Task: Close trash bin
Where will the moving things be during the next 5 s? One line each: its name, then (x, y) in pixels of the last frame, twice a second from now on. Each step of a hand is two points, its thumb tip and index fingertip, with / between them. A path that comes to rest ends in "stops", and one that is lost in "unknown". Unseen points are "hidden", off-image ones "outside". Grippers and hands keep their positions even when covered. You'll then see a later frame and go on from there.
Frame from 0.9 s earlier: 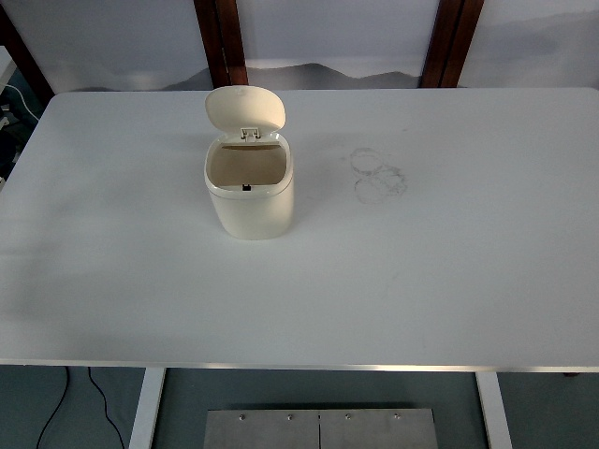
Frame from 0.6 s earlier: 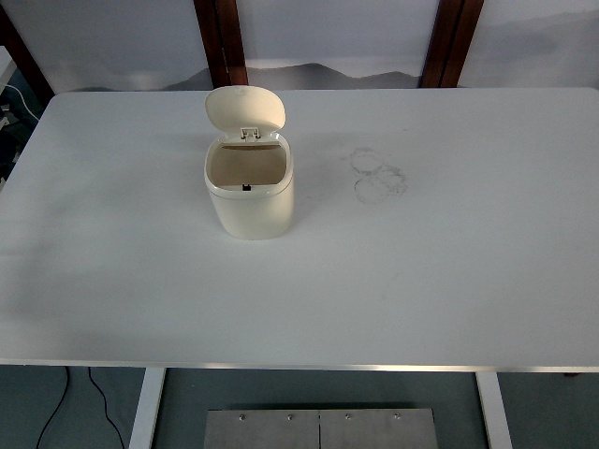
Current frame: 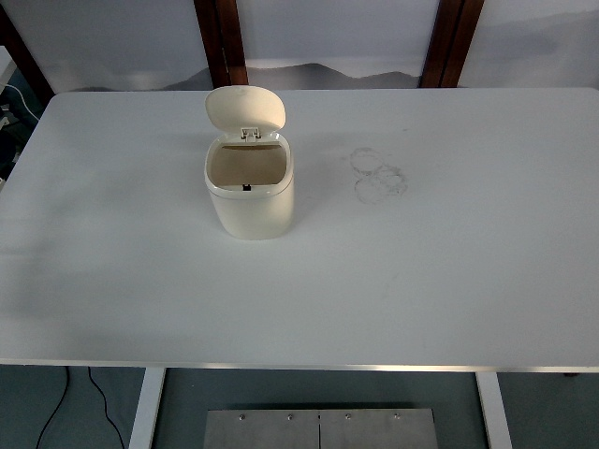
cream trash bin lid: (245, 109) (245, 109) (245, 109) (245, 109) (245, 109) (245, 109) (245, 109) (245, 112) (245, 134) (246, 151) (248, 160)
black and white robot hand: outside (18, 164)/(0, 157) (22, 154)/(3, 140) (58, 111)/(41, 98) (91, 80)/(74, 59) (164, 94)/(145, 68) (197, 117)/(199, 81) (214, 140)/(224, 95) (223, 177)/(229, 132) (225, 203)/(230, 160) (219, 218)/(223, 173)

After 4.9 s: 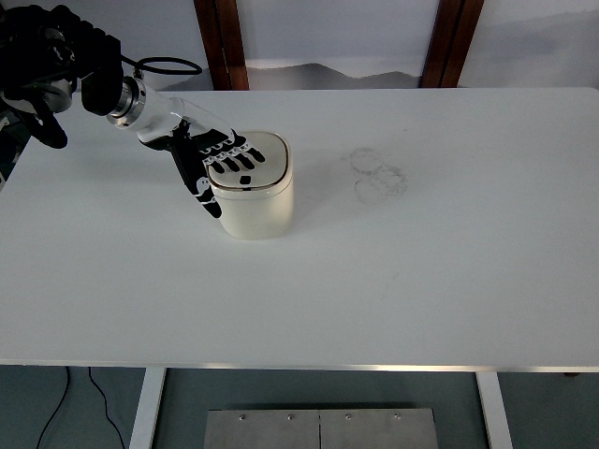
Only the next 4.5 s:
black and white robot hand: (219, 216)/(224, 172) (219, 223)/(223, 178) (217, 221)/(221, 177) (158, 119)/(157, 92) (110, 37)/(105, 23) outside (21, 155)/(2, 141) outside outside outside

